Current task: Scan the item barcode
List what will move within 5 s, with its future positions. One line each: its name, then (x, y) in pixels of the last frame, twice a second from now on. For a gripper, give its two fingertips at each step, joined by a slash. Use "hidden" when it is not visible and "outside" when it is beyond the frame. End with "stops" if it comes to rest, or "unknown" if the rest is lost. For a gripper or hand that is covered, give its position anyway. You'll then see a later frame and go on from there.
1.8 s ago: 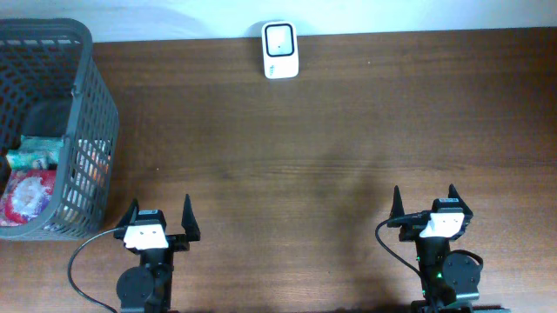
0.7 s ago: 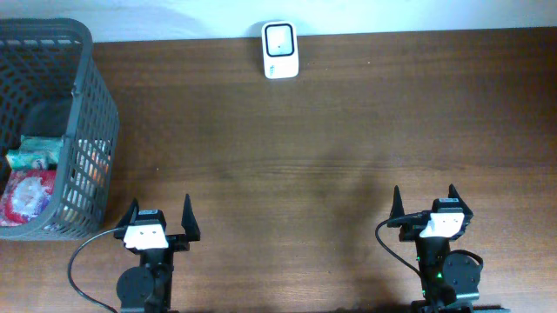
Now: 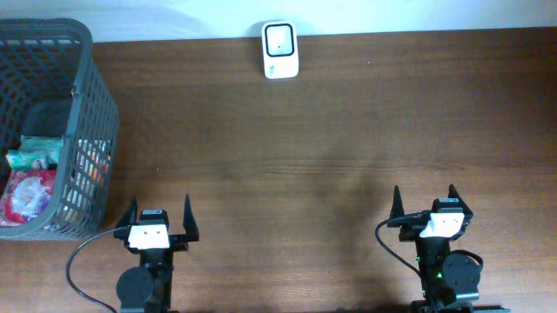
red and purple packet: (28, 197) (28, 197) (28, 197) (28, 197) (28, 197) (28, 197) (9, 109) (120, 117) (231, 125) (320, 132) (320, 132)
small green tissue pack: (27, 160) (27, 160) (27, 160) (27, 160) hidden hidden (39, 118) stops
left gripper: (134, 197)/(187, 193) (67, 156)/(146, 150) (29, 146)/(93, 132) (8, 158)/(33, 131) (31, 172)/(54, 161) (33, 184)/(54, 172) (0, 130)/(7, 100) (114, 134)/(124, 113) (229, 137)/(241, 125) (306, 118)/(324, 116) (2, 100)/(22, 83)

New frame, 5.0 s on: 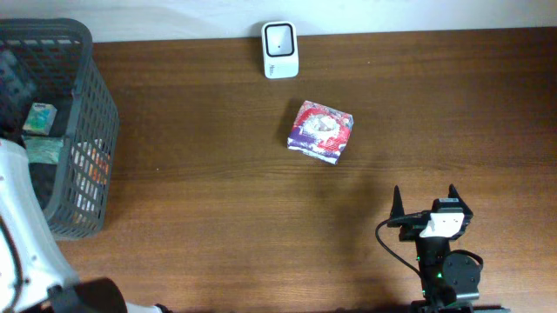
red and purple packet: (320, 132) (320, 132) (320, 132) (320, 132) (320, 132) (320, 132) (320, 132) (324, 133) (342, 139) (358, 145) (365, 146)
white tube with gold cap: hidden hidden hidden (44, 146) (12, 90) (78, 49) (185, 88) (278, 138) (298, 151) (313, 158) (308, 139)
small orange packet: (92, 165) (92, 165) (92, 165) (87, 160) stops
left gripper: (2, 100)/(22, 83) (37, 170)/(57, 148) (31, 192)/(53, 181) (35, 173)/(49, 164) outside (85, 57)/(104, 37) (175, 98)/(194, 87) (268, 142)/(288, 139) (288, 154)/(306, 149) (302, 160)/(320, 154) (296, 143)/(317, 141)

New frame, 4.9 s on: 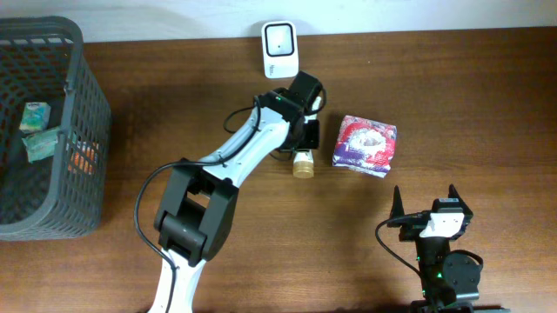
small orange packet: (83, 158) (83, 158) (83, 158) (83, 158) (83, 159) (93, 152) (130, 117) (167, 83) (217, 81) (283, 145) (290, 148)
left gripper: (297, 146)/(318, 144) (294, 123)/(314, 121) (203, 133)/(221, 124) (98, 147)/(114, 131) (43, 159)/(59, 143) (57, 158)/(74, 147) (103, 124)/(116, 111) (148, 91)/(157, 75) (205, 86)/(215, 72) (275, 142)/(294, 136) (225, 113)/(246, 106)

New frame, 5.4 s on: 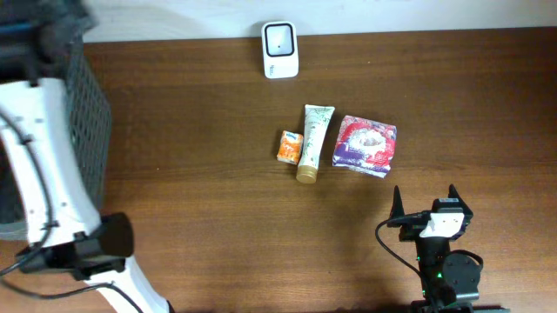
teal wipes pouch: hidden (42, 145) (42, 145) hidden (16, 84) (131, 59) (274, 148) (252, 210) (252, 210) (247, 195) (240, 172)
left gripper: (57, 39)/(83, 17) (19, 132)/(35, 113) (37, 146)/(52, 132) (37, 145)/(52, 131) (9, 100)/(19, 83) (124, 70)/(138, 57) (266, 124)/(284, 124) (258, 155)/(282, 159) (236, 206)/(277, 213) (240, 207)/(270, 211) (237, 170)/(261, 171)

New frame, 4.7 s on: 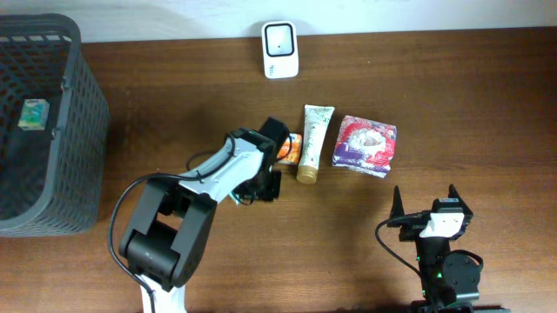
grey plastic basket: (44, 124) (44, 124) (44, 124) (44, 124) (44, 124) (44, 124) (44, 124) (44, 124) (44, 124) (45, 128) (48, 144)
teal wipes pouch: (244, 184) (238, 163) (245, 154) (255, 148) (265, 143) stops
small green tissue pack: (34, 114) (34, 114) (34, 114) (34, 114) (34, 114) hidden hidden hidden hidden (35, 117) (39, 127)
left gripper: (246, 198)/(269, 200) (231, 152)/(255, 152) (224, 122)/(248, 121) (219, 97)/(242, 95) (213, 71)/(236, 68) (93, 100)/(112, 90) (37, 119)/(55, 108) (25, 141)/(42, 127) (11, 165)/(27, 146) (0, 184)/(14, 161) outside

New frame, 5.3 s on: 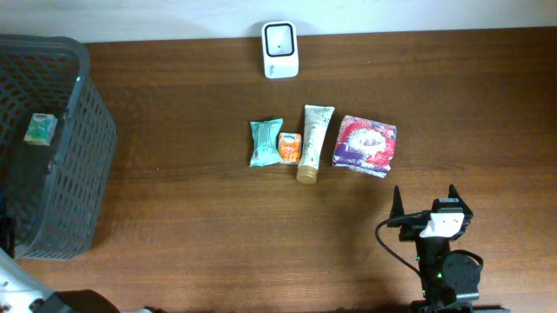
small green tissue pack: (41, 129) (41, 129) hidden hidden hidden (30, 33) (97, 68) (208, 126) (233, 140) stops
left gripper: (2, 226)/(11, 223) outside outside (35, 136)/(54, 130) (34, 135)/(53, 130) (23, 81)/(44, 77) (84, 76)/(107, 72) (198, 129)/(221, 124) (208, 111)/(226, 106) (196, 94)/(210, 88) (193, 100)/(207, 94)

